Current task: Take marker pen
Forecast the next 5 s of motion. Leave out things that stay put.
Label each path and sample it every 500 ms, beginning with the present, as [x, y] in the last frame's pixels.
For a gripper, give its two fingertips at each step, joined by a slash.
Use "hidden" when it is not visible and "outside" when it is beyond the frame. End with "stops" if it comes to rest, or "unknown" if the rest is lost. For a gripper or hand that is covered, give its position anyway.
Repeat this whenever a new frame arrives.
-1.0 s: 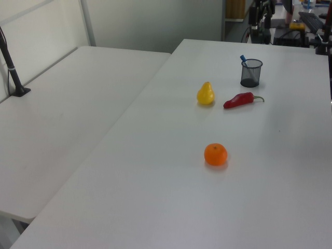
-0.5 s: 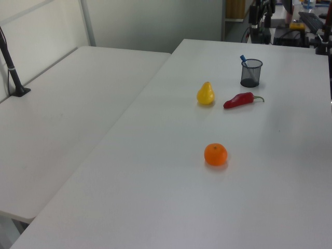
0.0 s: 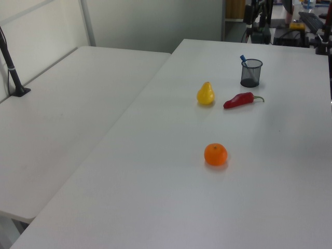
blue and white marker pen: [249, 70] [249, 70] [249, 70] [249, 70] [249, 70] [249, 70] [248, 70] [247, 57] [246, 44] [250, 54] [255, 74]
gripper: [261, 28]/[250, 35] [247, 26]/[234, 32] [241, 37]/[229, 43] [244, 42]/[234, 49] [245, 54]/[239, 58] [245, 57]/[242, 59] [244, 57]/[242, 58] [242, 43]/[240, 44] [242, 26]/[240, 27] [243, 37]/[242, 38] [244, 59]/[243, 60]

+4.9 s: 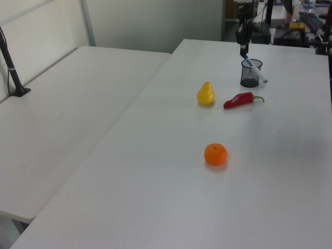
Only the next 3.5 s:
blue and white marker pen: [254, 68] [257, 91] [261, 111] [264, 125] stops
gripper: [244, 52]/[243, 54] [244, 78]/[243, 80] [245, 104]/[244, 106] [248, 118]/[247, 121] [244, 117]/[243, 125] [240, 99]/[236, 113] [251, 48]/[242, 58] [264, 40]/[256, 50]

